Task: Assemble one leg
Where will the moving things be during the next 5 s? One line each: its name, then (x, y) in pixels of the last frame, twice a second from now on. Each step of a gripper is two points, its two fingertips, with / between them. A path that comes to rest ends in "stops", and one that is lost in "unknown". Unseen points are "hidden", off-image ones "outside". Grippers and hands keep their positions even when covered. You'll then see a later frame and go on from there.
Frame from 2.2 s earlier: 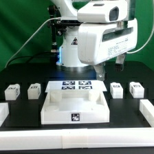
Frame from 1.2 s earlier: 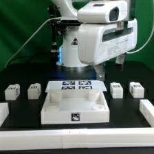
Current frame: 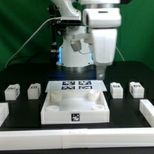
white square tabletop: (75, 107) (75, 107) (75, 107) (75, 107) (75, 107) (74, 107) (74, 107) (75, 108) (85, 114) (103, 117) (108, 117)
gripper: (103, 79)/(100, 72) (85, 83)/(83, 76) (84, 83)/(82, 76) (74, 89)/(72, 81) (77, 99)/(77, 90) (78, 98)/(78, 93) (78, 96)/(78, 95) (78, 96)/(78, 95) (86, 103)/(86, 102) (104, 105)/(104, 105) (113, 105)/(112, 105)

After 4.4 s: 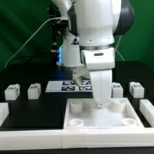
white square tabletop: (102, 117) (107, 117) (113, 117) (116, 117) stops
gripper: (100, 106)/(99, 105) (113, 105)/(112, 105) (113, 106)/(112, 104) (114, 110)/(110, 101) (114, 110)/(110, 100) (115, 100)/(117, 91) (134, 90)/(149, 84) (132, 90)/(151, 85) (133, 86)/(153, 82) (132, 86)/(152, 83) (130, 90)/(149, 87)

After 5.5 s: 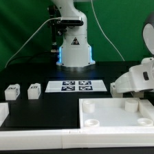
white table leg with tags: (137, 90) (138, 89) (138, 89) (138, 84) (140, 72) (137, 67) (131, 66) (131, 68) (139, 77) (148, 91) (149, 98)
gripper: (130, 91)/(149, 89) (133, 92)/(145, 90) (135, 91)/(143, 90) (135, 89)/(144, 88) (137, 68)/(147, 66) (139, 67)/(149, 65) (123, 54)/(134, 54) (121, 58)/(132, 58) (133, 73)/(145, 71) (144, 84)/outside (141, 91)/(153, 89)

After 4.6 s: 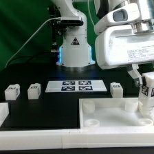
white table leg with tags: (150, 94) (149, 99) (148, 104) (146, 107) (146, 108) (146, 108) (146, 108) (147, 108) stops
gripper: (144, 86)/outside (141, 92)/(152, 90) (142, 97)/outside (141, 100)/(152, 98) (137, 101)/outside (133, 101)/outside (133, 101)/outside (136, 95)/outside (139, 96)/outside (134, 104)/outside (132, 106)/outside

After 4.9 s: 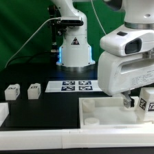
white table leg with tags: (148, 108) (147, 108) (146, 108) (145, 108) (145, 108) (146, 108) (146, 108) (146, 108) (144, 108) (145, 108) (146, 108)
gripper: (132, 106)/outside (139, 103)/(152, 100) (140, 102)/outside (141, 101)/(152, 104) (146, 100)/(150, 106) (144, 99)/(153, 108) (135, 102)/outside (129, 105)/outside (139, 104)/(153, 105) (147, 104)/outside (145, 104)/outside

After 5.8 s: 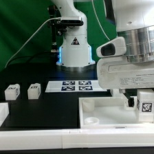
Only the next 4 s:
gripper: (134, 107)/outside (135, 108)/outside (139, 108)/(152, 109) (144, 107)/(151, 111) (140, 106)/outside (130, 109)/outside (132, 111)/outside (139, 109)/(153, 108) (141, 107)/(153, 110)

